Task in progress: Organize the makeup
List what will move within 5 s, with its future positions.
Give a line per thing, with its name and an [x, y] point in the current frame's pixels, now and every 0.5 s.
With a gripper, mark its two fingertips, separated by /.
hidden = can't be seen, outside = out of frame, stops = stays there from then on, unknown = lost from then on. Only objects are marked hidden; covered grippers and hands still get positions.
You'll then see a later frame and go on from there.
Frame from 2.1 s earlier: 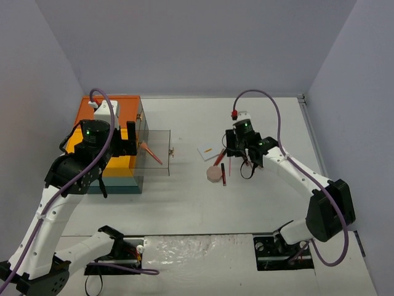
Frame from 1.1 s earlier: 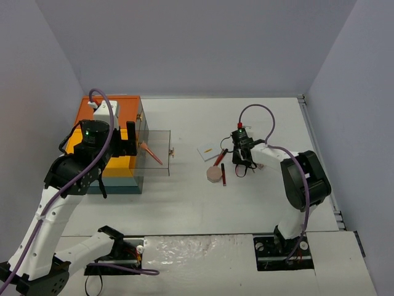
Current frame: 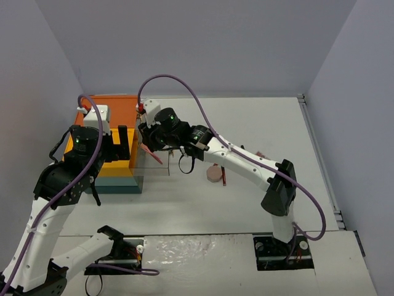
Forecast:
thin pink brush with pale tip: [145, 150] [138, 158] [137, 163] stops
thin pink makeup brush: hidden [250, 162] [250, 162] [250, 162] [250, 162] [246, 158] [209, 134] [162, 139] [145, 142] stops
red lip gloss with black cap: [245, 155] hidden [245, 155] [245, 155] [240, 157] [236, 157] [233, 158] hidden [233, 158] stops
robot's left gripper: [95, 143]/[126, 143] [101, 141]/[131, 142] [106, 139]/[135, 140] [105, 139]/[134, 140] [104, 139]/[134, 140] [104, 139]/[134, 140] [103, 139]/[132, 139] [96, 142]/[127, 142] [98, 141]/[128, 142] stops
robot's right gripper: [144, 142]/[150, 137] [208, 129]/[215, 126] [252, 150]/[255, 150] [249, 156]/[252, 156] [247, 157]/[250, 157] [247, 156]/[248, 156] [181, 110]/[182, 109] [144, 133]/[150, 129] [197, 126]/[205, 125] [212, 152]/[216, 152] [214, 158]/[219, 159]

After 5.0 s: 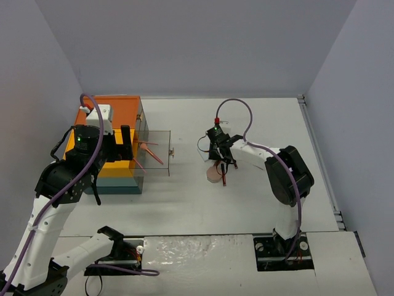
thin pink makeup brush: [219, 157] [220, 158] [225, 156] [197, 149] [153, 151] [151, 147] hidden hidden hidden hidden hidden
red lip gloss with black cap: [223, 175] [231, 178] [237, 181] [241, 183] [243, 184] [242, 183] [240, 182] [237, 180] stops
red lip gloss with black cap: [221, 157] [228, 161] [234, 163] [238, 164] stops
red lip gloss with black cap: [233, 158] [238, 158] [243, 157] hidden hidden hidden [247, 156] stops
small clear drawer with gold knob: [152, 152] [152, 152] [152, 152] [152, 152] [152, 152] [152, 152] [146, 152] [125, 152] [117, 152] stops
robot's left gripper: [100, 142]/[129, 143] [100, 142]/[130, 143] [100, 142]/[130, 143] [102, 142]/[131, 142] [100, 142]/[130, 142] [131, 130]/[158, 132] [179, 140]/[203, 145] [150, 142]/[174, 143] [132, 139]/[158, 140] [145, 131]/[170, 135] [141, 137]/[162, 143]
robot's right gripper: [213, 157]/[218, 157] [219, 159]/[223, 160] [224, 155]/[225, 156] [180, 116]/[181, 115] [150, 146]/[156, 140] [209, 125]/[232, 120] [257, 137]/[281, 142] [251, 141]/[274, 146] [244, 139]/[267, 143] stops

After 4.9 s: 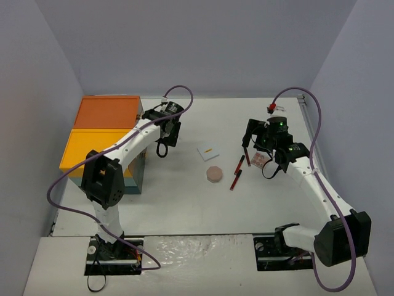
red lip gloss with black cap: [236, 180] [236, 180] [236, 180] [236, 180] [236, 180] [236, 180] [239, 182] [184, 144] [152, 152] [141, 162] [138, 164]
wide clear drawer with gold knob: [122, 147] [130, 147] [138, 147] [145, 147] stops
robot's left gripper: [143, 137]/[165, 143] [141, 140]/[162, 145] [153, 141]/[175, 145] [165, 140]/[187, 144] [166, 138]/[188, 142] [170, 130]/[193, 134] [143, 114]/[171, 117] [115, 137]/[144, 138] [100, 147]/[130, 146] [101, 151]/[131, 150] [106, 149]/[135, 148]
robot's right gripper: [244, 139]/[266, 143] [243, 142]/[266, 145] [243, 143]/[266, 146] [241, 146]/[262, 149] [236, 164]/[253, 166] [234, 175]/[246, 176] [239, 181]/[242, 181] [189, 121]/[192, 121] [147, 145]/[155, 145] [202, 136]/[217, 136] [236, 160]/[246, 162]

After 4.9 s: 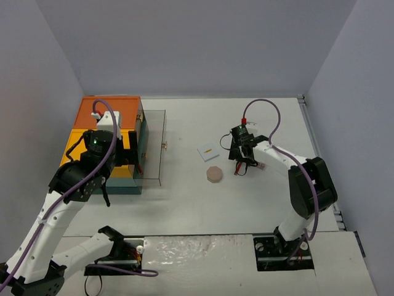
red lip gloss with black cap: [138, 164] [141, 163] [148, 160] [148, 157] [143, 157] [144, 157] [152, 157] [157, 156] [147, 162] hidden hidden
red lip gloss with black cap: [240, 165] [235, 163] [189, 139] [159, 143] [159, 156] [159, 157] [160, 156] [160, 156] [160, 156] [161, 156] hidden
red lip gloss with black cap: [247, 156] hidden hidden hidden [247, 156] [247, 156] [240, 152] [198, 138] [157, 130] hidden hidden
robot's left gripper: [105, 149]/[134, 149] [109, 146]/[138, 147] [112, 145]/[140, 146] [110, 146]/[138, 146] [110, 145]/[138, 146] [115, 145]/[142, 146] [114, 146]/[142, 147] [115, 145]/[143, 146] [114, 145]/[142, 145] [136, 134]/[162, 135] [173, 135]/[195, 138]
robot's right gripper: [235, 158]/[246, 160] [239, 163]/[241, 163] [191, 125]/[194, 125] [147, 143]/[154, 141] [204, 130]/[215, 128] [239, 149]/[248, 149] [246, 152]/[248, 152] [195, 125]/[198, 125] [149, 132]/[161, 132] [198, 128]/[217, 128] [237, 144]/[260, 147]

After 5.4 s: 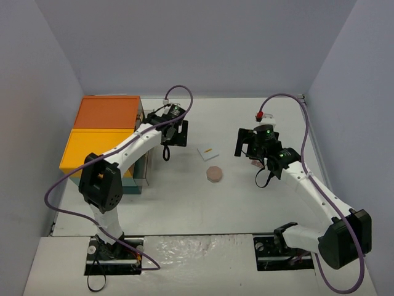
pink octagonal compact: [214, 174] [214, 174] [214, 174] [214, 174] [214, 174] [214, 174] [214, 174] [214, 174] [206, 168] [186, 154] [166, 141]
wide clear drawer with gold knob: [135, 147] [120, 147] stops
wide clear drawer with gold knob: [126, 158] [124, 158] [124, 158] [124, 158] [136, 158] [149, 158] [153, 158] stops
robot's left gripper: [156, 142]/[178, 144] [142, 144]/[164, 145] [147, 145]/[168, 149] [143, 150]/[163, 154] [149, 152]/[169, 155] [170, 152]/[191, 155] [178, 150]/[198, 154] [205, 159]/[223, 170] [208, 169]/[223, 179] [203, 163]/[216, 170] [150, 134]/[165, 135]
robot's right gripper: [237, 148]/[260, 150] [235, 150]/[257, 152] [235, 155]/[257, 156] [235, 156]/[257, 157] [235, 157]/[257, 158] [232, 159]/[254, 158] [232, 159]/[253, 157] [253, 140]/[278, 139] [257, 140]/[283, 139] [257, 140]/[283, 139] [254, 140]/[280, 139]

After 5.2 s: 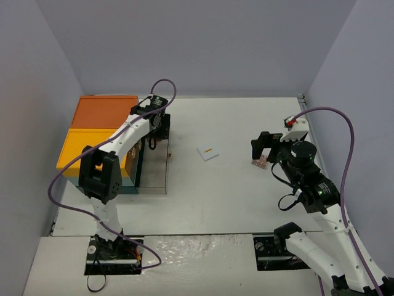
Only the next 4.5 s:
pink octagonal compact: [158, 135] [158, 141] [159, 147] [159, 148] hidden hidden hidden hidden hidden hidden
white square palette with yellow label: [208, 152] [208, 152] [208, 152] [208, 152] hidden hidden [200, 153] [178, 156] [157, 159] [157, 165]
robot's left gripper: [148, 137]/[162, 138] [147, 140]/[164, 141] [153, 136]/[173, 138] [194, 132]/[212, 142] [199, 149]/[214, 160] [202, 148]/[216, 158] [194, 155]/[207, 164] [164, 137]/[182, 142] [145, 155]/[163, 157] [143, 158]/[163, 160]
robot's right gripper: [253, 141]/[278, 139] [250, 142]/[275, 140] [249, 143]/[274, 140] [247, 144]/[272, 141] [246, 146]/[270, 143] [245, 147]/[269, 144] [245, 148]/[269, 144] [244, 148]/[269, 144] [242, 149]/[266, 146] [245, 150]/[268, 152]

